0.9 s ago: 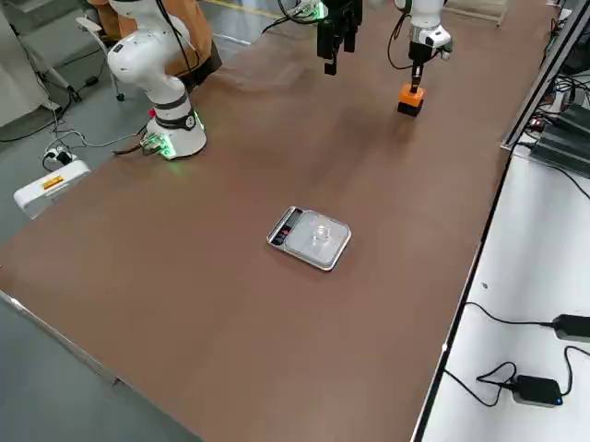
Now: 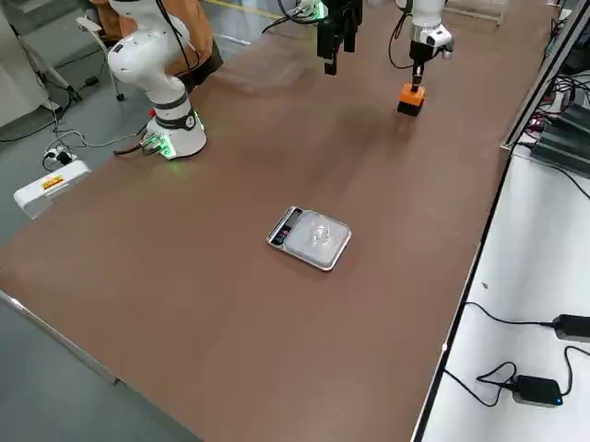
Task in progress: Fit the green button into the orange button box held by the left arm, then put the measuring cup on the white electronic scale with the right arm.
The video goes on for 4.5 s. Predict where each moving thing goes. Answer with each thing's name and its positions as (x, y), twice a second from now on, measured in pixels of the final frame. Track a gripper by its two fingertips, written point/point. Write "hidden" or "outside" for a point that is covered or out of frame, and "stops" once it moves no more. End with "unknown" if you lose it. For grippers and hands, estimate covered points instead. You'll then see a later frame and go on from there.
right gripper: (414, 91)/(417, 85) (414, 91)/(417, 85) (414, 91)/(417, 85) (415, 91)/(417, 84) (416, 90)/(418, 83) (426, 76)/(430, 67) (450, 44)/(456, 33) outside outside outside

